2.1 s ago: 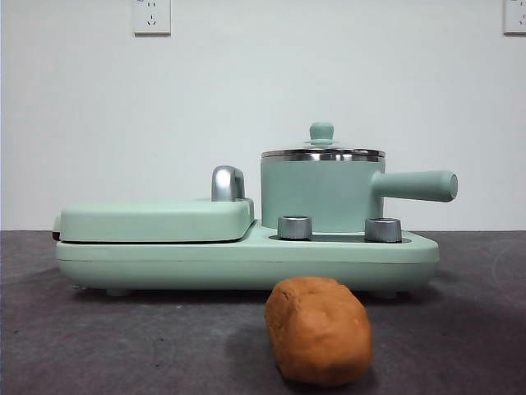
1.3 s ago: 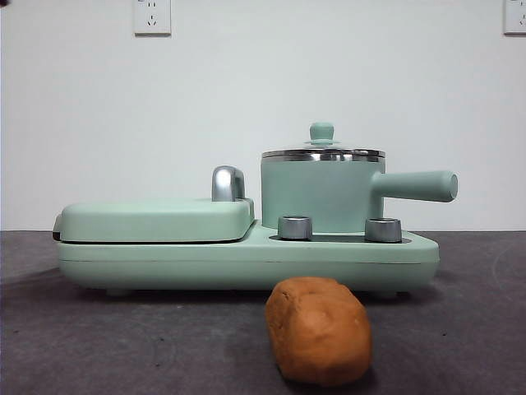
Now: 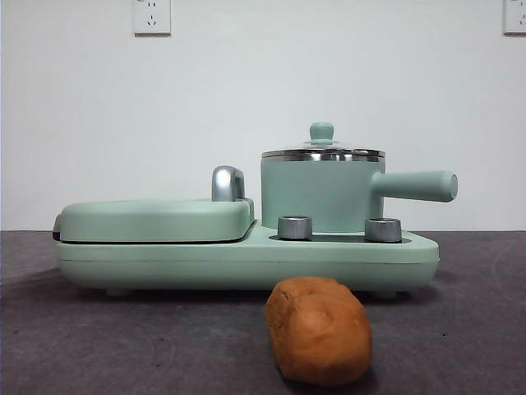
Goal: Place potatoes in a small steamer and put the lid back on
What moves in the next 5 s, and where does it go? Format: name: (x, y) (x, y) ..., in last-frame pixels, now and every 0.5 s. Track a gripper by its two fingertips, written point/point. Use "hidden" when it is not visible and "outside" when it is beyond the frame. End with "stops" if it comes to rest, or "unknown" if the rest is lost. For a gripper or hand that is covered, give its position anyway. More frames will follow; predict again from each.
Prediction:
glass lid with green knob: (322, 146) (322, 146) (322, 146) (322, 146) (322, 146) (322, 146) (322, 146) (322, 146) (322, 146) (322, 144) (316, 130)
left gripper: outside outside (221, 20)/(273, 8) (279, 79)/(331, 51) (300, 121)/(349, 105) (302, 131)/(350, 121) (300, 137)/(348, 130) (304, 143)/(345, 139) (310, 141)/(337, 140) (310, 138)/(337, 138) (304, 122)/(331, 120)

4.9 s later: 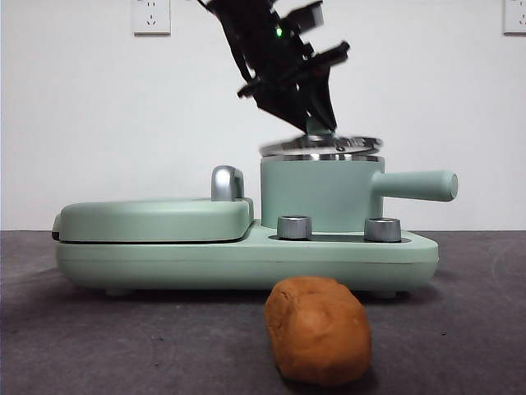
orange-brown potato: (318, 331) (318, 331) (318, 331) (318, 331) (318, 331) (315, 320) (298, 226) (304, 62) (334, 122) (327, 166) (331, 170)
glass lid with green knob: (321, 140) (281, 68) (229, 29) (171, 17) (129, 18) (115, 21) (112, 21) (108, 22) (108, 22) (108, 22) (114, 24)
left gripper: (308, 133)/(334, 132) (266, 51)/(296, 48) (233, 13)/(264, 10) outside outside outside outside outside outside outside outside
right gripper: outside outside outside (352, 29)/(428, 106) (256, 166)/(357, 207) (259, 307)/(365, 303) (259, 236)/(332, 227) (277, 64)/(326, 69) (312, 127)/(353, 125) (307, 172)/(339, 169) (313, 164)/(348, 164)

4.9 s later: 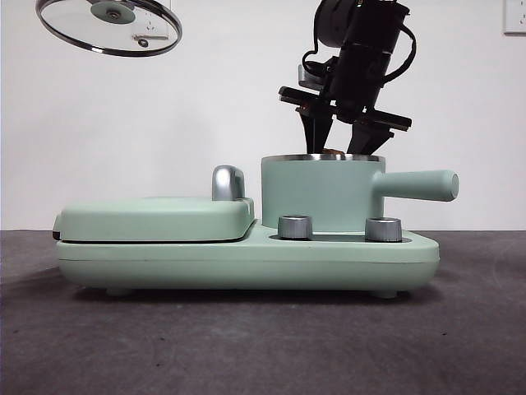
glass lid with green knob: (108, 22) (138, 31) (240, 81) (310, 113) (320, 140) (321, 138) (322, 146) stops
left gripper: outside (124, 3)/(156, 4) (225, 64)/(257, 63) (297, 102)/(326, 100) (308, 132)/(335, 132) (310, 130)/(337, 129) (311, 139)/(339, 139) (311, 139)/(339, 139) (310, 140)/(337, 140) outside outside
right gripper: (314, 174)/(342, 172) (314, 123)/(376, 133) (417, 4)/(491, 8) outside outside outside outside outside outside outside outside

